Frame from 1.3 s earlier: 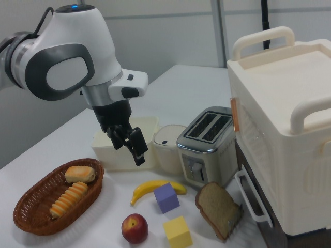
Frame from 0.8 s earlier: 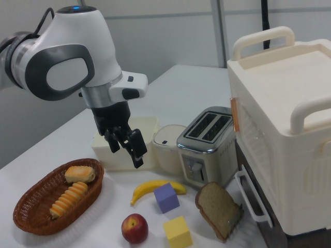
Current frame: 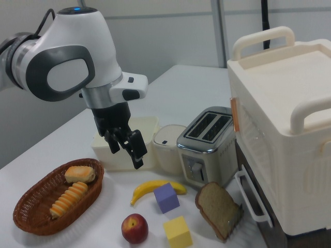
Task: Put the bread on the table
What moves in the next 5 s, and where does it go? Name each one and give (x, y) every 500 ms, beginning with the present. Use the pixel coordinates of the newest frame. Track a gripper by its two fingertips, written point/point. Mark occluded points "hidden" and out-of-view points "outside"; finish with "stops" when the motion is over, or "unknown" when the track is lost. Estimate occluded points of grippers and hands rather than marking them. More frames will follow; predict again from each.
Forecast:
long ridged bread roll: (69, 199) (69, 199) (69, 199) (69, 199) (69, 199) (69, 199) (69, 199) (69, 199) (70, 200) (72, 201) (74, 194)
gripper: (139, 166)/(118, 152) (139, 166)/(118, 152) (139, 166)/(118, 152) (111, 153)/(92, 144) (72, 165)/(54, 158) (78, 185)/(62, 180) (80, 189)/(66, 185) (77, 192)/(64, 187) (80, 199)/(67, 194) (78, 200)/(74, 198) (78, 196)/(77, 196)

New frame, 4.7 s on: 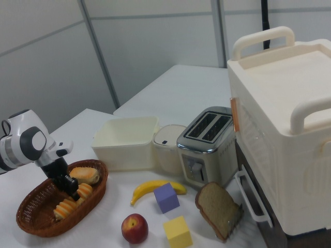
long ridged bread roll: (73, 201) (75, 191) (78, 180) (91, 176) (106, 173) (120, 171) (122, 177) (121, 184) (123, 186) (125, 187) (125, 188)
yellow banana: (157, 189) (157, 189) (157, 189) (157, 189) (157, 189) (157, 189) (162, 189) (167, 188) stops
gripper: (77, 199)/(76, 199) (78, 190)/(77, 189) (76, 178)/(74, 178) (127, 164)/(125, 164) (135, 167)/(134, 167) (128, 166)/(127, 166) (127, 168)/(120, 166) (127, 167)/(115, 164) (133, 158)/(120, 151) (137, 143)/(118, 128) (135, 146)/(115, 132)

